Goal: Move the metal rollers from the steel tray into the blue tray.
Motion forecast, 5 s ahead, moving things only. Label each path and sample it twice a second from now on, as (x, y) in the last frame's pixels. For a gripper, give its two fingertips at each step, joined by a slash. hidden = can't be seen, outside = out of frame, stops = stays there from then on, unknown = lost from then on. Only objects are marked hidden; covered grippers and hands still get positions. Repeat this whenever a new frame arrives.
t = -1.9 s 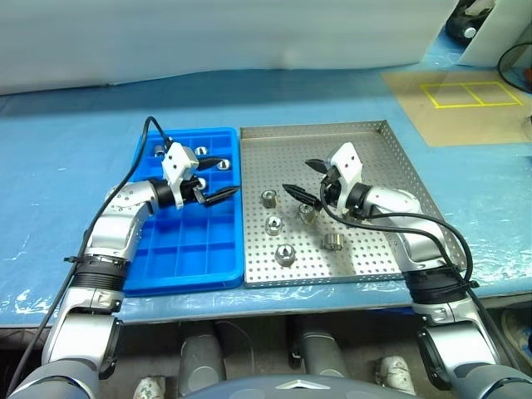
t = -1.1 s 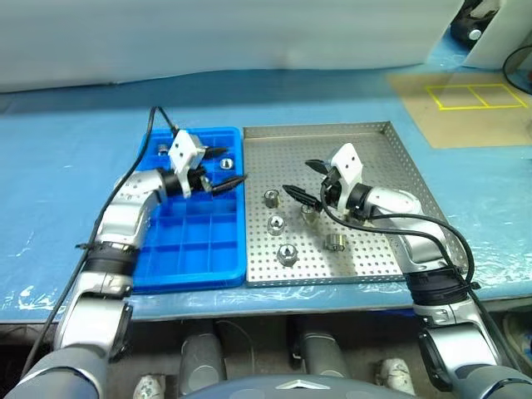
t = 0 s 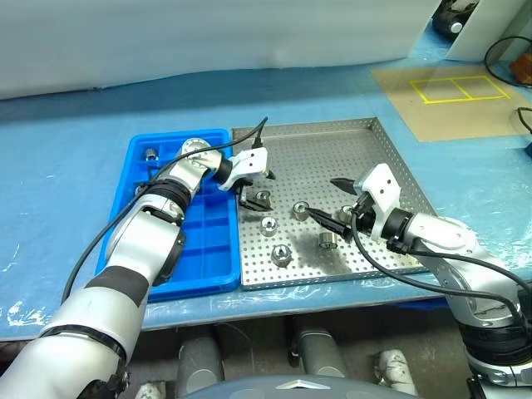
metal roller: (301, 211) (298, 211) (298, 211) (296, 210) (290, 208) (283, 209) (287, 210) (296, 211) (305, 212) (299, 212) (300, 219)
metal roller: (347, 214) (344, 214) (343, 214) (341, 212) (335, 209) (328, 208) (332, 209) stops
metal roller: (327, 240) (325, 239) (325, 239) (323, 238) (317, 235) (312, 235) (315, 237) stops
metal roller: (269, 226) (266, 227) (266, 227) (264, 227) (259, 227) (255, 227) (254, 229) stops
metal roller: (263, 199) (261, 199) (260, 200) (259, 201) (253, 201) (243, 199) (246, 199) hidden hidden hidden hidden
left gripper: (275, 178)/(274, 209) (269, 183)/(259, 214) (268, 186)/(261, 212) (268, 191)/(265, 214) (266, 196)/(266, 216) (252, 194)/(249, 212) (264, 190)/(263, 213) (277, 193)/(276, 218) (290, 196)/(289, 224) (303, 202)/(306, 234) (306, 201)/(310, 233)

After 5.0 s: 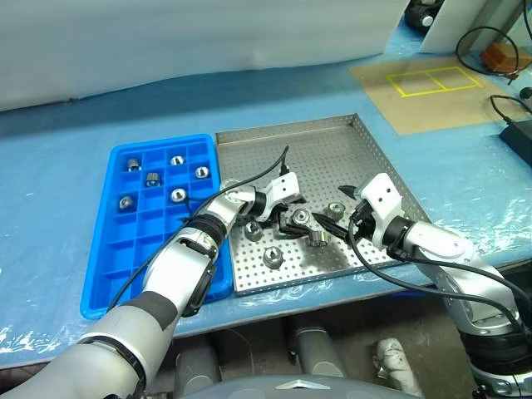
metal roller: (300, 219) (301, 219) (302, 214) (301, 213) (306, 213) (306, 213) (304, 211) (297, 191) (289, 171) (240, 184) (193, 198)
metal roller: (318, 239) (318, 239) (319, 239) (319, 240) (322, 242) (322, 242) (320, 241) (321, 241) (322, 242) (331, 245) (339, 249)
metal roller: (254, 231) (256, 231) (256, 231) (256, 230) (261, 230) (260, 231) (258, 231) (259, 231) (259, 231) (268, 231) (277, 231)
left gripper: (306, 201)/(310, 233) (309, 203)/(313, 233) (308, 204)/(313, 227) (312, 188)/(317, 205) (313, 194)/(317, 213) (313, 199)/(318, 222) (311, 204)/(318, 224) (306, 184)/(313, 203) (302, 164)/(307, 183) (251, 175)/(257, 193) (201, 189)/(211, 206)
right gripper: (338, 187)/(312, 213) (345, 214)/(327, 247) (346, 209)/(326, 241) (339, 203)/(319, 235) (333, 203)/(313, 235) (334, 205)/(314, 236) (336, 206)/(316, 237) (331, 197)/(312, 229) (326, 188)/(308, 221) (285, 184)/(275, 220) (247, 184)/(245, 222)

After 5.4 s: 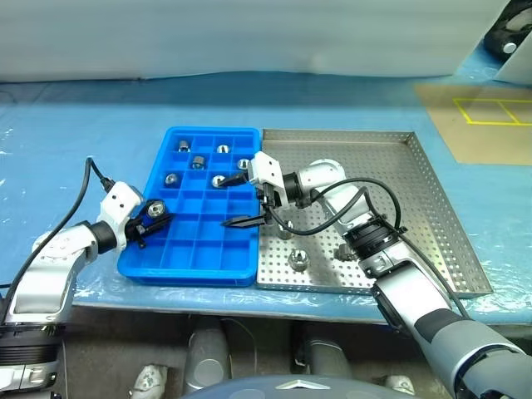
metal roller: (155, 209) (151, 228) (153, 231) (136, 244) (119, 259) (108, 272) (102, 280) (99, 284) hidden (162, 230) (161, 229)
metal roller: hidden hidden (365, 227) (349, 219) (333, 211) (322, 207) (317, 206) (307, 187) (257, 178) (192, 192) (174, 196)
metal roller: (347, 252) (344, 252) (343, 251) (328, 244) (313, 239) (302, 237) (297, 237) (296, 236) (313, 241) (339, 252) (349, 256)
metal roller: (284, 230) (280, 231) (279, 230) (265, 230) hidden hidden hidden (236, 234) (252, 232) (279, 231) (289, 231)
metal roller: hidden hidden (276, 197) (260, 198) (243, 198) (231, 199) (225, 201) hidden (254, 197) hidden hidden
left gripper: (162, 200)/(175, 215) (149, 202)/(170, 225) (210, 157)/(226, 187) (296, 164)/(307, 197) (332, 189)/(340, 216) (329, 201)/(337, 222) (325, 201)/(333, 219) (318, 180)/(325, 197) (270, 168)/(277, 186) (206, 178)/(215, 197) (185, 180)/(197, 197)
right gripper: (218, 184)/(221, 224) (222, 184)/(224, 222) (257, 175)/(252, 212) (326, 184)/(308, 216) (371, 196)/(342, 224) (384, 204)/(353, 230) (384, 202)/(352, 227) (369, 192)/(339, 219) (313, 174)/(293, 205) (255, 171)/(247, 206) (239, 176)/(236, 212)

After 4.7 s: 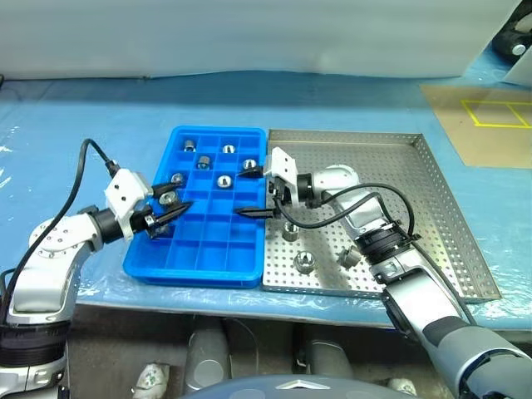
metal roller: (162, 230) (160, 228) (160, 229) hidden hidden (138, 239) (127, 253) (129, 254) (123, 263) (118, 273) (116, 273)
metal roller: (169, 199) (178, 193) (182, 195) (182, 199) (183, 202) hidden (156, 218) (158, 219) (152, 227) (146, 234) (144, 234)
metal roller: (349, 257) (349, 256) (347, 255) (345, 254) (343, 252) (331, 249) (321, 244) (321, 244) (318, 244) (315, 244) (308, 222)
metal roller: (290, 231) (288, 231) (286, 230) (284, 229) (282, 229) (270, 229) (260, 231) (260, 232) (257, 234) (254, 237) (253, 236)
metal roller: hidden hidden hidden hidden (277, 196) (265, 196) hidden hidden hidden hidden hidden
left gripper: (182, 184)/(193, 202) (187, 178)/(200, 194) (200, 175)/(214, 193) (225, 165)/(239, 189) (250, 155)/(264, 185) (295, 164)/(304, 199) (327, 199)/(328, 236) (331, 216)/(322, 254) (333, 221)/(326, 258) (335, 226)/(330, 261) (326, 206)/(324, 237)
right gripper: (237, 175)/(234, 211) (240, 176)/(237, 212) (252, 175)/(247, 210) (276, 170)/(266, 204) (299, 165)/(284, 197) (338, 181)/(317, 210) (358, 190)/(332, 216) (367, 191)/(338, 218) (368, 193)/(339, 218) (369, 195)/(340, 219) (360, 187)/(332, 213)

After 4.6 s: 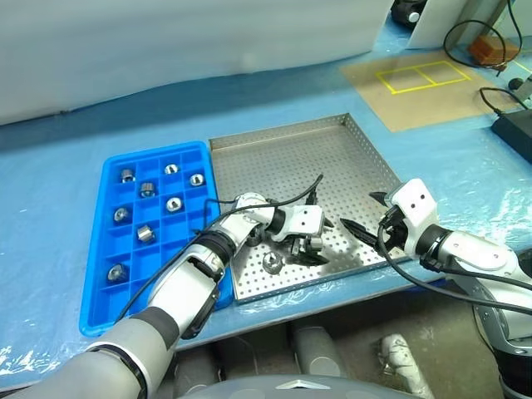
metal roller: (117, 273) (115, 274) (114, 274) (119, 270) (151, 244) (165, 233) (165, 233) hidden (161, 230) hidden hidden
metal roller: (145, 234) (144, 234) (142, 234) (141, 234) hidden (196, 203) stops
metal roller: (315, 244) (306, 216) (297, 189) (276, 171) (213, 191) (172, 207) (171, 216) (170, 233) (175, 247) (182, 261) (181, 259)
metal roller: (254, 237) (252, 236) (251, 236) (256, 235) (281, 234) (293, 234) (293, 234) (290, 234) stops
metal roller: hidden hidden hidden (246, 202) (272, 201) hidden hidden hidden hidden hidden (285, 199)
left gripper: (334, 226)/(329, 261) (324, 201)/(322, 231) (314, 177)/(315, 202) (292, 160)/(297, 181) (228, 177)/(236, 195) (185, 190)/(196, 208) (181, 201)/(193, 217) (181, 218)/(193, 233) (187, 227)/(199, 247) (189, 211)/(208, 244) (208, 179)/(228, 211)
right gripper: (369, 195)/(340, 219) (358, 186)/(330, 211) (347, 177)/(321, 204) (324, 166)/(302, 196) (258, 156)/(249, 193) (220, 177)/(225, 215) (219, 183)/(225, 222) (225, 184)/(230, 222) (229, 186)/(233, 223) (233, 184)/(236, 221) (254, 185)/(254, 221)

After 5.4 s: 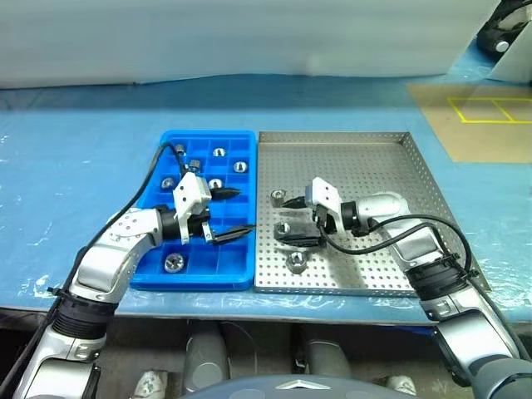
metal roller: (282, 231) (280, 231) (279, 229) (281, 217) (230, 198) (208, 218) (212, 228) (210, 234) (207, 235) stops
metal roller: (278, 198) (276, 199) (274, 199) (274, 198) hidden hidden hidden (277, 199) (273, 198) (272, 193) (267, 178)
left gripper: (241, 192)/(256, 226) (241, 199)/(253, 235) (235, 204)/(247, 238) (218, 196)/(230, 231) (175, 184)/(192, 218) (169, 196)/(190, 229) (182, 188)/(201, 222) (212, 186)/(228, 220) (227, 186)/(240, 221) (221, 187)/(235, 221) (191, 180)/(207, 214)
right gripper: (280, 205)/(276, 239) (279, 216)/(275, 249) (275, 220)/(272, 239) (276, 209)/(274, 228) (227, 189)/(225, 211) (205, 209)/(203, 231) (218, 189)/(215, 222) (276, 155)/(264, 182) (268, 184)/(257, 208) (266, 186)/(259, 200) (260, 170)/(254, 188)

